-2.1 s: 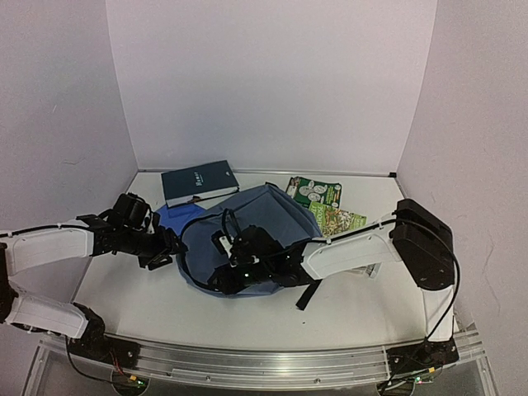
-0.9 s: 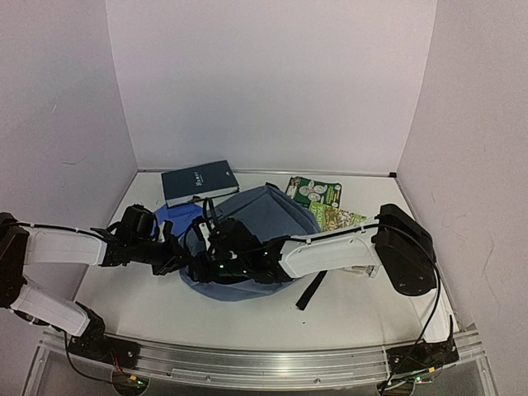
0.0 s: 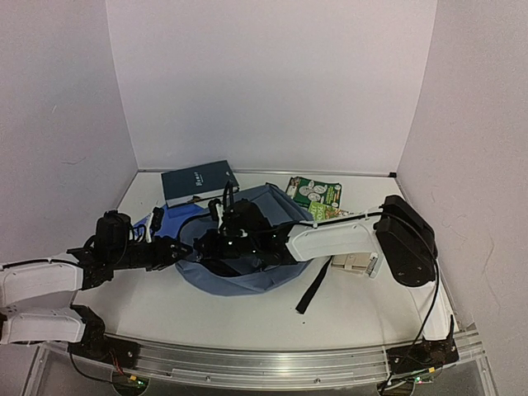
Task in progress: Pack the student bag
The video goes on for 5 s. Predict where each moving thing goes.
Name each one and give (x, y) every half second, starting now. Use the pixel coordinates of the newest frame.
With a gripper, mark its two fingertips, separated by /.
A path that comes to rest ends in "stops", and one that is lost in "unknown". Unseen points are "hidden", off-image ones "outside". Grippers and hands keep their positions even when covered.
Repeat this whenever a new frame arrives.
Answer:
left gripper: (186, 255)/(193, 249) (196, 256)/(200, 252) (200, 257)/(202, 252) (201, 256)/(203, 251) (204, 251)/(205, 247) (204, 250)/(205, 246) (204, 249)/(205, 245) (203, 249)/(205, 245) (201, 251)/(205, 242) (199, 253)/(204, 240) (198, 254)/(202, 245)
right gripper: (196, 249)/(194, 240) (198, 249)/(196, 240) (198, 247)/(197, 239) (198, 245)/(197, 237) (200, 240)/(199, 232) (204, 245)/(202, 238) (208, 251)/(206, 243) (212, 259)/(208, 250) (216, 269)/(209, 258) (220, 277)/(211, 264) (222, 279)/(212, 264)

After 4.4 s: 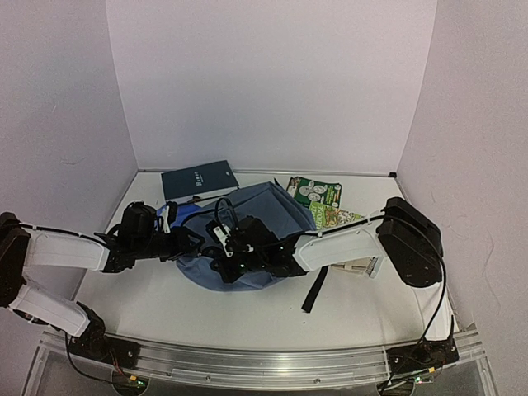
blue-grey backpack: (247, 238) (247, 238) (247, 238) (250, 240) (257, 248) (257, 252) (255, 251) (251, 251) stops
left gripper: (200, 252)/(205, 239) (199, 254)/(203, 245) (198, 256)/(200, 250) (183, 254)/(189, 245) (185, 248)/(191, 239) (207, 236)/(213, 230) (204, 244)/(207, 238) (203, 267)/(207, 263) (188, 257)/(198, 250) (180, 247)/(196, 237) (190, 250)/(198, 245)
right gripper: (219, 276)/(210, 264) (222, 279)/(212, 264) (224, 282)/(214, 264) (229, 287)/(220, 268) (255, 302)/(243, 283) (274, 285)/(271, 266) (287, 259)/(283, 249) (273, 234)/(269, 226) (294, 235)/(286, 224) (310, 255)/(303, 246) (308, 267)/(303, 260)

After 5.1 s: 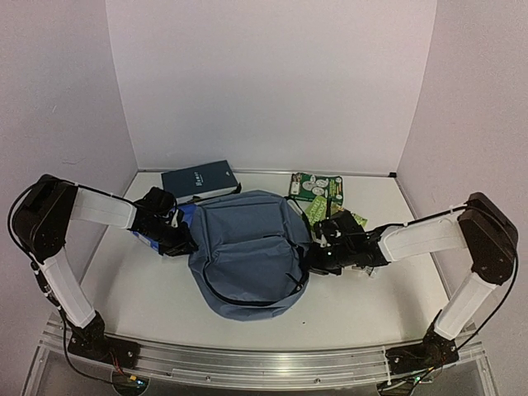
left gripper: (194, 252)/(198, 248) (205, 242)/(211, 238) (221, 239)/(229, 236) (242, 246)/(250, 243) (251, 250)/(258, 246) (249, 248)/(256, 244) (248, 243)/(255, 239) (248, 237)/(255, 232) (249, 230)/(256, 224) (231, 246)/(236, 238) (214, 262)/(216, 252)
right gripper: (306, 268)/(302, 262) (309, 249)/(305, 243) (312, 250)/(306, 240) (314, 272)/(303, 256) (317, 284)/(304, 265) (318, 281)/(305, 262) (307, 282)/(296, 264) (284, 291)/(275, 277) (262, 299)/(255, 287) (247, 304)/(241, 295) (233, 309)/(228, 304)

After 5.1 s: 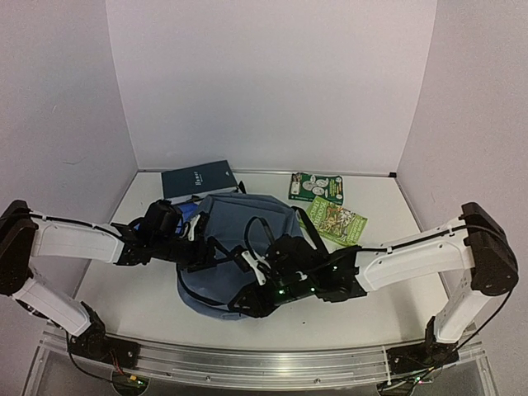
left gripper: (214, 266)/(217, 257) (223, 286)/(231, 280) (230, 305)/(244, 301) (235, 314)/(248, 311) (241, 316)/(251, 312) (244, 318)/(251, 314) (243, 316)/(249, 312) (247, 318)/(253, 314) (250, 320)/(255, 316) (250, 325)/(255, 321) (250, 326)/(255, 322)
right gripper: (233, 312)/(229, 306) (254, 302)/(249, 293) (273, 292)/(267, 281) (272, 295)/(266, 284) (272, 295)/(266, 285) (272, 296)/(267, 285) (273, 297)/(268, 287) (275, 299)/(270, 289) (277, 301)/(272, 291) stops

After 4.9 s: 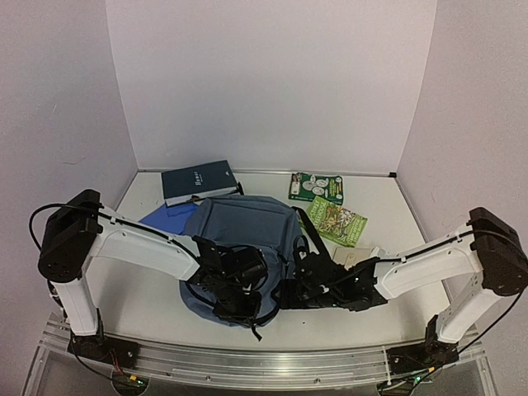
blue-grey backpack: (240, 257) (240, 256) (239, 254) (238, 254) (237, 253) (239, 251) (244, 246) (246, 243) stops
left gripper: (250, 326)/(255, 322) (250, 325)/(255, 321) (251, 324)/(257, 322) (252, 324)/(258, 320) (253, 323)/(259, 319) (248, 320)/(254, 317) (238, 317)/(244, 316) (225, 311)/(232, 311) (204, 302)/(213, 301) (188, 294)/(199, 295) (200, 303)/(215, 302)
right gripper: (277, 303)/(272, 292) (279, 302)/(276, 293) (280, 301)/(279, 293) (280, 300)/(278, 292) (279, 299)/(277, 290) (279, 297)/(278, 289) (281, 296)/(279, 289) (280, 295)/(278, 287) stops

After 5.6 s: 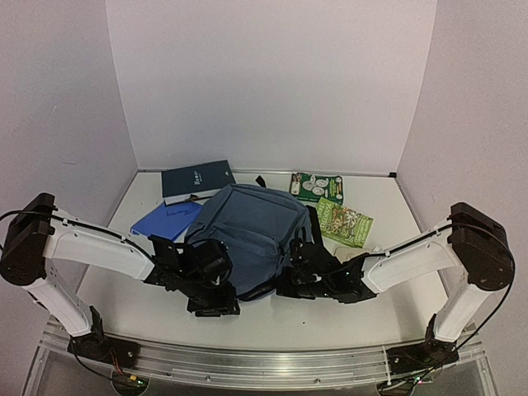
left gripper: (221, 316)/(239, 313) (223, 314)/(239, 312) (226, 308)/(236, 303) (227, 301)/(233, 295) (227, 301)/(234, 295) (228, 302)/(236, 297) (233, 298)/(240, 293) (233, 301)/(239, 297) (229, 301)/(235, 297) (222, 296)/(227, 293) (213, 288)/(219, 285)

